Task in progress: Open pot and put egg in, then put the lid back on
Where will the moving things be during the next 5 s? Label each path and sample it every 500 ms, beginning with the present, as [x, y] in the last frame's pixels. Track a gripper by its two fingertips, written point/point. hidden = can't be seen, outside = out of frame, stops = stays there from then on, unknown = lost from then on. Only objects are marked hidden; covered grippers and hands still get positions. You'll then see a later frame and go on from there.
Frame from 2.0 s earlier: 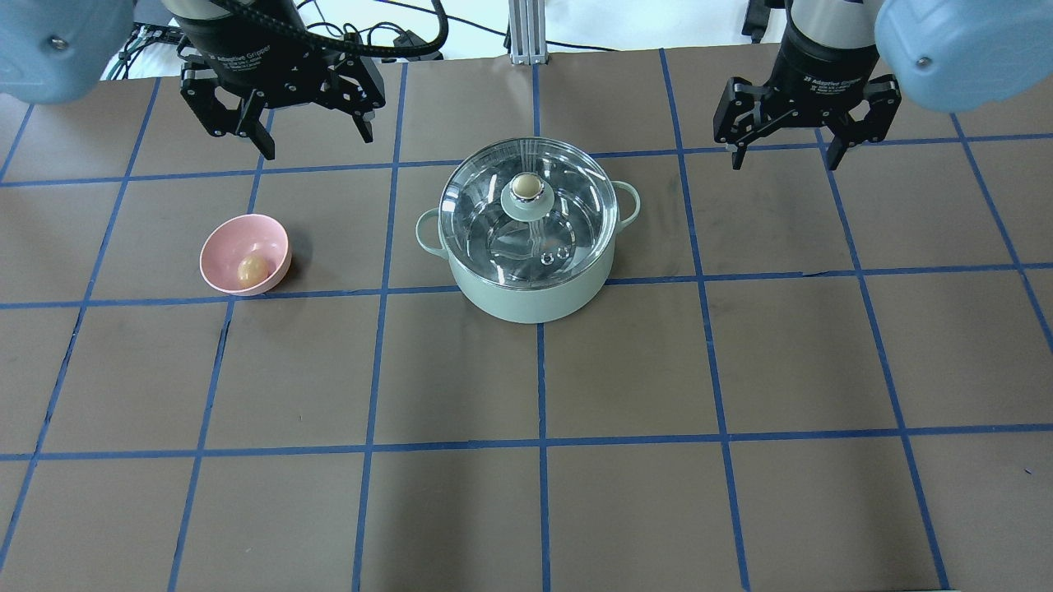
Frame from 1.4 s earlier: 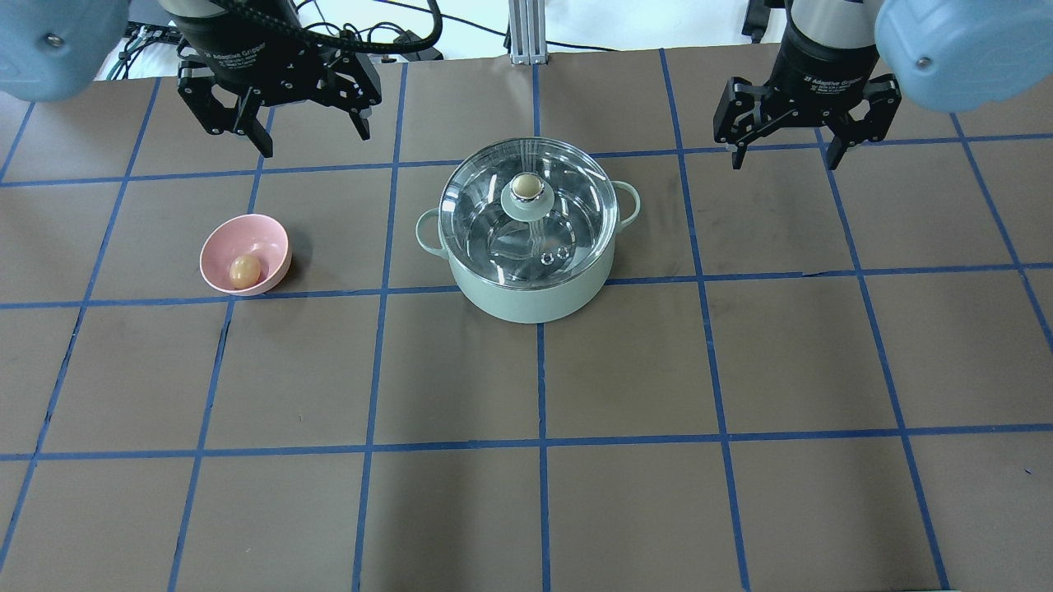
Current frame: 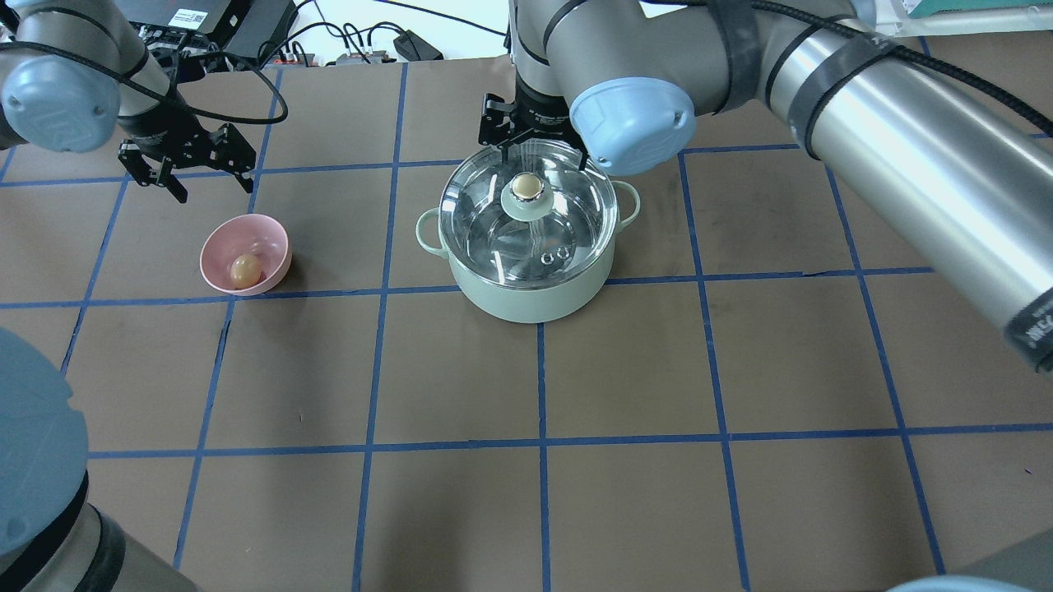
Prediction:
glass pot lid: [528, 212] [528, 212] [528, 212] [530, 208] [559, 192] [649, 175] [740, 158] [776, 159] [780, 163] stops
brown egg: [245, 270] [252, 268] [250, 270] [250, 270] [250, 270] [250, 270] [250, 270] [250, 270] [250, 270] [247, 265] [252, 235]
robot's left gripper: [188, 198]/[249, 188] [214, 223]/[270, 213] [218, 239]/[274, 228] [213, 251]/[269, 246] [219, 259]/[274, 255] [221, 263]/[276, 259] [223, 265]/[277, 261] [227, 268]/[280, 265] [242, 272]/[273, 271] [244, 271]/[270, 270] [226, 233]/[254, 232]
robot's right gripper: [514, 161]/[584, 167] [492, 181]/[558, 189] [499, 192]/[551, 198] [507, 196]/[542, 199] [536, 173]/[575, 174] [660, 138]/[702, 138] [756, 128]/[799, 127] [763, 133]/[807, 133] stops

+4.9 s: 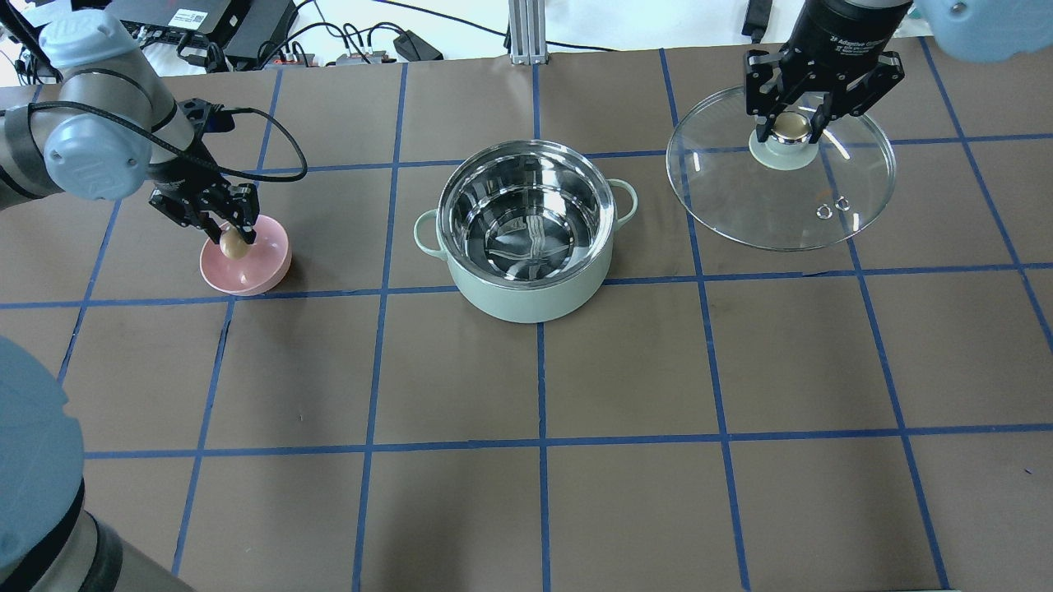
glass pot lid: [782, 166] [782, 168] [782, 170] [782, 171] [782, 172] [782, 173] [782, 173] [782, 173] [753, 173] [689, 174] [591, 191]
brown egg: [234, 242] [338, 202] [428, 176] [473, 196] [517, 216] [527, 222] stops
robot's left gripper: [225, 241]/[253, 241] [289, 192]/[320, 190] [426, 169]/[458, 163] [512, 201]/[541, 197] [518, 222]/[546, 219] [516, 224]/[546, 220] [501, 222]/[559, 214] [498, 218]/[559, 207] [457, 221]/[531, 208] [389, 251]/[476, 240] [295, 223]/[382, 214]
robot's right gripper: [763, 139]/[807, 140] [764, 141]/[808, 141] [764, 143]/[808, 144] [763, 147]/[807, 148] [763, 147]/[807, 148] [763, 147]/[807, 148] [763, 147]/[806, 148] [763, 147]/[807, 147] [758, 145]/[802, 146] [671, 149]/[713, 152] [575, 168]/[614, 172]

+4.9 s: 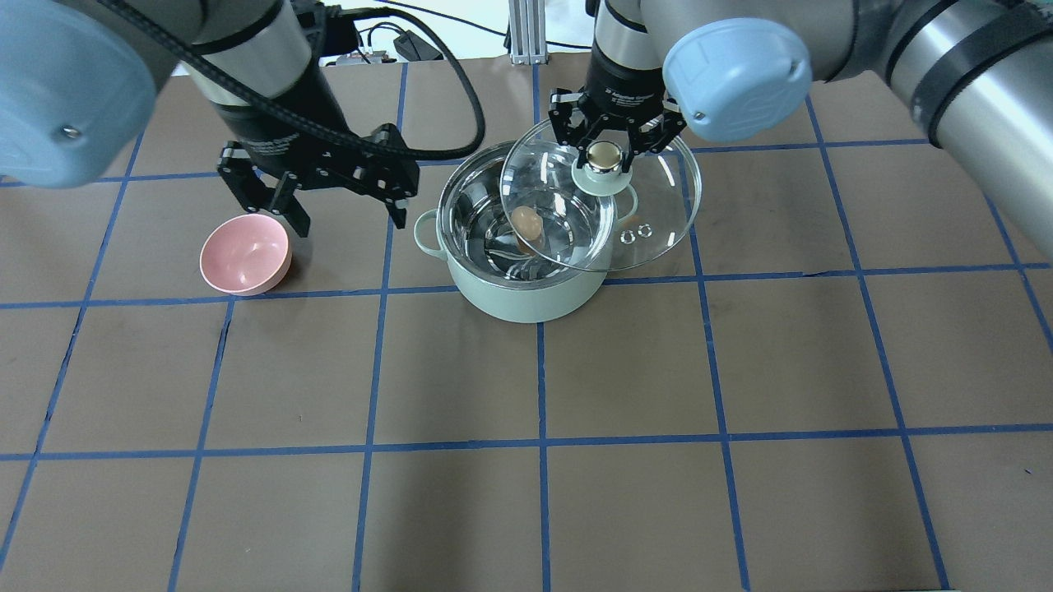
glass pot lid: [601, 189] [548, 198] [527, 205] stops
robot's left gripper: [317, 232]/[405, 223] [232, 197]/[320, 193] [205, 173]/[294, 181] [206, 150]/[294, 159] [216, 142]/[304, 143] stops
robot's right gripper: [589, 165]/[628, 169] [522, 177]/[560, 182] [509, 185]/[545, 190] [506, 192]/[542, 197] [507, 196]/[542, 200] [507, 197]/[542, 201] [507, 197]/[542, 201] [506, 193]/[541, 197] [508, 194]/[544, 196] [498, 188]/[561, 193] [546, 159]/[620, 161]

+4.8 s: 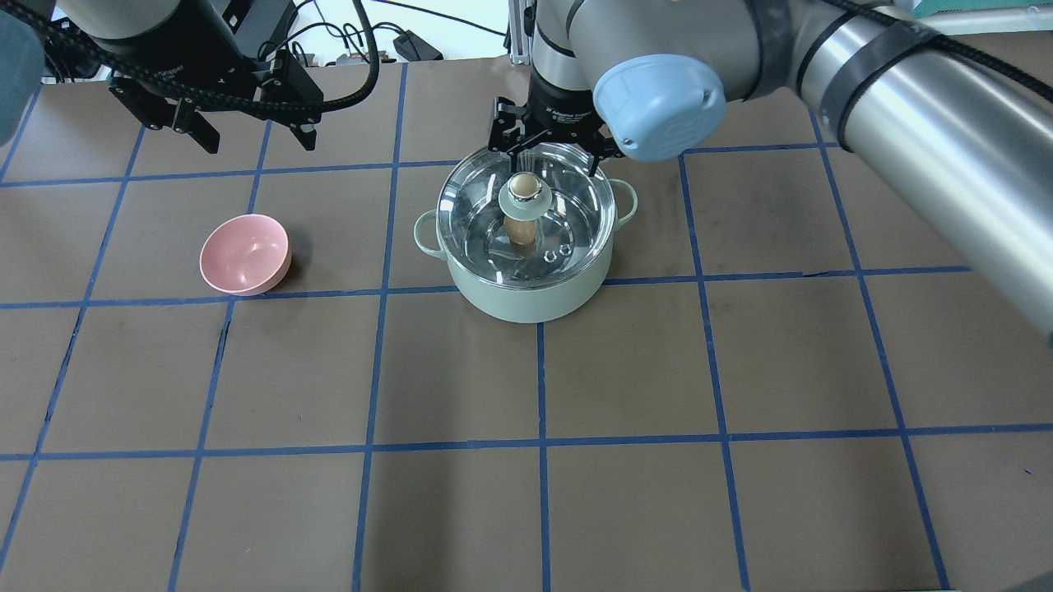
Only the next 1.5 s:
robot's right gripper: [514, 173]/[584, 177] [615, 151]/[694, 147] [711, 153]/[800, 143] [717, 155]/[807, 146]

